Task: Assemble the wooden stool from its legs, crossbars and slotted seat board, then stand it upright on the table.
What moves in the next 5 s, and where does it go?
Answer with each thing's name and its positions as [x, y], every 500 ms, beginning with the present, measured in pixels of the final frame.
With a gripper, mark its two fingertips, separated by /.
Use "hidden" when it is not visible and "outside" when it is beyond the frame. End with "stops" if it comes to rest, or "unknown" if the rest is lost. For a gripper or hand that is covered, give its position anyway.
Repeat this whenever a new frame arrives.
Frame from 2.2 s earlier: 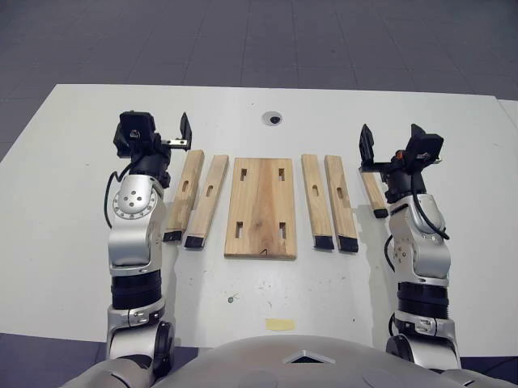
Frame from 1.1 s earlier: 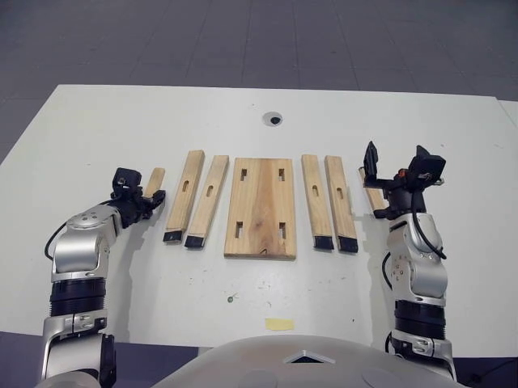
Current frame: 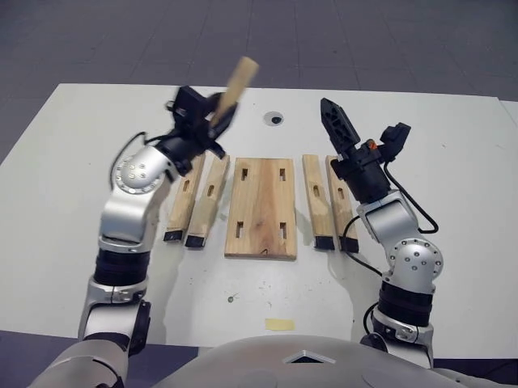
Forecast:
short wooden crossbar: [229, 99] [273, 132] [284, 146] [295, 145] [341, 144] [343, 163] [343, 172] [342, 169] [340, 168] [337, 168] [334, 168]
slotted wooden leg: [317, 201] [317, 201] [317, 201] [317, 201] [317, 201] [318, 202] [320, 201] [324, 200] stops
left gripper: [222, 93]/[237, 103] [267, 126]/[281, 138] [278, 140]/[291, 153] [272, 136]/[287, 149] [242, 118]/[269, 134] [214, 119]/[254, 130] [200, 119]/[246, 129] [204, 117]/[249, 132] [207, 116]/[251, 135] stops
right gripper: [323, 99]/[326, 118] [299, 105]/[304, 126] [282, 115]/[289, 134] [299, 117]/[303, 131] [353, 119]/[353, 131] [352, 140]/[355, 149] [349, 150]/[355, 156] [344, 146]/[353, 151] [339, 147]/[350, 150] [334, 147]/[346, 148] [330, 138]/[345, 136]

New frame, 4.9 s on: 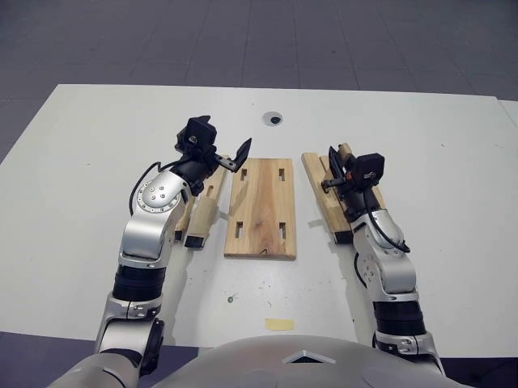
short wooden crossbar: [334, 168] [331, 169] [331, 169] [331, 169] [331, 169] [332, 171] [333, 170] [335, 170] [330, 169] [324, 162] [313, 128]
slotted wooden leg: [327, 197] [327, 197] [327, 197] [327, 197] [327, 197] [327, 198] [327, 198] [325, 198] [323, 197] [316, 187] [288, 141]
left gripper: [210, 116]/[252, 137] [210, 116]/[253, 137] [211, 116]/[253, 137] [211, 117]/[253, 137] [211, 119]/[253, 139] [211, 128]/[253, 146] [205, 136]/[246, 154] [206, 138]/[247, 155] [205, 139]/[246, 156] [212, 132]/[250, 145] [247, 91]/[269, 83]
right gripper: [330, 146]/[342, 145] [327, 105]/[360, 98] [305, 75]/[356, 61] [315, 31]/[373, 20] [309, 101]/[352, 95] [326, 127]/[364, 124] [315, 202]/[347, 198] [313, 215]/[344, 212] [319, 217]/[345, 212] [320, 212]/[342, 205] [299, 183]/[321, 170]

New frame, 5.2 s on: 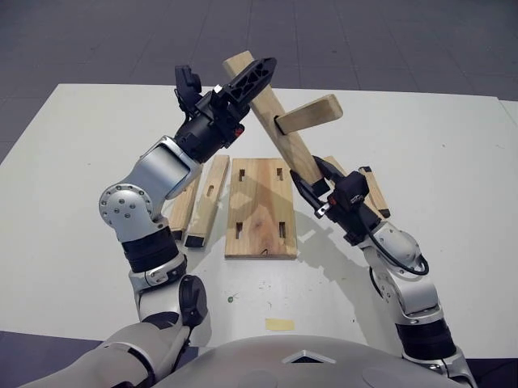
short wooden crossbar: [308, 115] [298, 105] [287, 94] [253, 117] [210, 168] [196, 158] [204, 171] [211, 175] [225, 175] [238, 175] [251, 175]
slotted wooden seat board: [261, 208] [261, 208] [261, 208] [260, 208] [250, 208] [249, 209] [249, 209] [249, 209] [254, 200] [258, 192] [263, 185]
slotted wooden leg: [277, 123] [263, 114] [249, 105] [215, 121] [173, 159] [158, 166] [170, 183] [168, 175] [183, 168] [197, 161] [210, 156]
left gripper: [261, 74]/[276, 59] [243, 70]/[257, 54] [226, 65]/[238, 50] [194, 86]/[203, 72] [163, 130]/[168, 120] [140, 140]/[143, 128] [150, 157]/[155, 145] [147, 149]/[159, 138] [163, 143]/[179, 135] [178, 138]/[198, 132] [188, 136]/[212, 134]
right gripper: [291, 171]/[313, 156] [290, 174]/[314, 156] [290, 176]/[315, 157] [292, 200]/[319, 177] [279, 235]/[308, 206] [285, 236]/[315, 209] [288, 238]/[320, 214] [287, 234]/[319, 210] [285, 226]/[317, 202] [283, 218]/[316, 193] [281, 212]/[315, 187]

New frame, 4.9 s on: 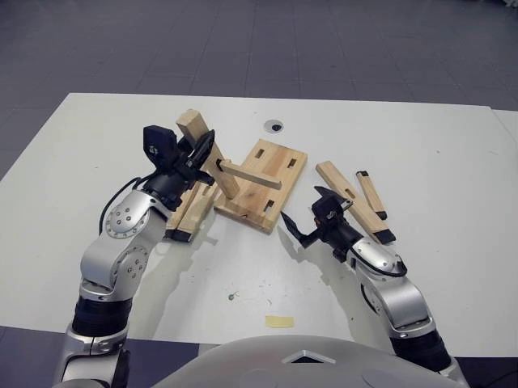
short wooden crossbar: [249, 175] [260, 176] [270, 177] [280, 178] [280, 178] [282, 178] [280, 178] [306, 187] [313, 189] stops
slotted wooden leg: [185, 196] [182, 195] [179, 194] [176, 193] [172, 191] [167, 171] [223, 86] [290, 103] [301, 110] [304, 112] [339, 78]
slotted wooden seat board: [261, 185] [267, 185] [273, 184] [278, 183] [278, 183] [281, 183] [278, 183] [288, 186] stops
slotted wooden leg: [209, 155] [217, 158] [225, 161] [233, 163] [233, 163] [236, 162] [232, 163] [257, 182] [264, 187] stops
left gripper: [190, 133]/[214, 130] [179, 148]/[205, 152] [168, 162]/[196, 173] [156, 177]/[187, 195] [158, 195]/[174, 208] [154, 179]/[171, 190] [204, 104]/[225, 119] [263, 121]/[282, 139] [271, 126]/[288, 146] [273, 128]/[287, 150] [227, 85]/[252, 117]
right gripper: [281, 212]/[315, 187] [280, 212]/[314, 188] [279, 213]/[313, 189] [278, 213]/[312, 191] [277, 212]/[312, 191] [296, 202]/[335, 183] [378, 57]/[416, 67] [318, 56]/[326, 78] [312, 65]/[324, 81] [320, 64]/[327, 80] [372, 33]/[374, 52]

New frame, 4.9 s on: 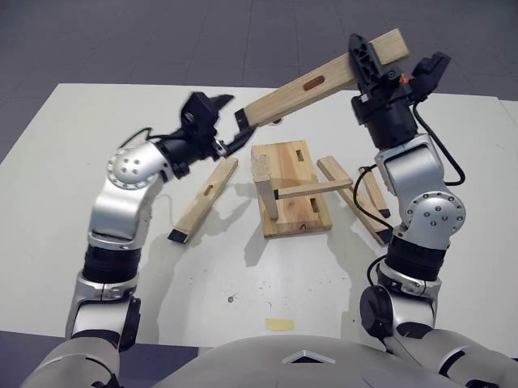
short wooden crossbar: [313, 189] [313, 189] [313, 189] [319, 182] [316, 162] [316, 158] [314, 158] [315, 156] [318, 150] [321, 151] [319, 155]
slotted wooden leg: [322, 81] [392, 74] [418, 81] [401, 105] [376, 118] [361, 129] [354, 134] [355, 129] [361, 117] [365, 120] [362, 134]
slotted wooden seat board: [291, 188] [291, 188] [291, 188] [293, 187] [287, 174] [287, 171] [287, 171] [287, 171] [286, 171] [285, 171] [282, 170]
slotted wooden leg: [264, 187] [264, 187] [264, 187] [273, 182] [276, 167] [278, 164] stops
left gripper: [234, 96]/[256, 127] [222, 76]/[252, 114] [273, 153]/[286, 194] [281, 153]/[291, 181] [279, 139]/[294, 161] [279, 134]/[296, 157] stops
right gripper: [354, 34]/[357, 53] [428, 32]/[425, 51] [451, 40]/[446, 59] [414, 66]/[424, 71] [373, 86]/[390, 84] [353, 101]/[372, 96] [342, 109]/[361, 104] [342, 103]/[361, 98] [350, 85]/[369, 81] [357, 87]/[375, 84] [357, 105]/[374, 103]

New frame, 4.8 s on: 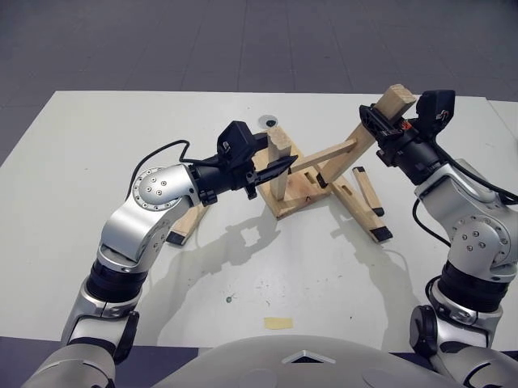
short wooden crossbar: [321, 156] [317, 154] [310, 153] [305, 156] [302, 157] [300, 158] [298, 158] [297, 154] [296, 153] stops
slotted wooden leg: [364, 136] [358, 132] [352, 131] [345, 135] [338, 134] [337, 135] [337, 137] [335, 135] [332, 132] [330, 129] [328, 127]
slotted wooden leg: [201, 202] [200, 202] [200, 202] [200, 202] [201, 202] [201, 202] [201, 202] [201, 202] [198, 204] [194, 206] [191, 208]
slotted wooden seat board: [284, 171] [279, 170] [276, 169] [275, 172] [274, 173] [274, 173] [274, 172] [273, 169] [270, 168] [267, 168] [265, 167]
slotted wooden leg: [278, 163] [275, 162] [270, 162] [264, 166] [262, 167] [260, 167] [257, 165] [257, 162] stops
left gripper: [281, 136]/[298, 157] [277, 134]/[294, 155] [271, 136]/[288, 156] [266, 140]/[281, 161] [263, 142]/[279, 162] [262, 142]/[275, 163] [261, 138]/[272, 160] [261, 134]/[273, 155] [259, 126]/[277, 153] [258, 117]/[282, 152] [257, 109]/[286, 151]
right gripper: [360, 106]/[377, 104] [353, 104]/[369, 102] [346, 102]/[362, 100] [340, 106]/[356, 105] [332, 109]/[348, 107] [330, 111]/[346, 107] [331, 114]/[348, 110] [330, 111]/[347, 108] [338, 76]/[353, 78] [349, 34]/[360, 41] [358, 0]/[367, 12]

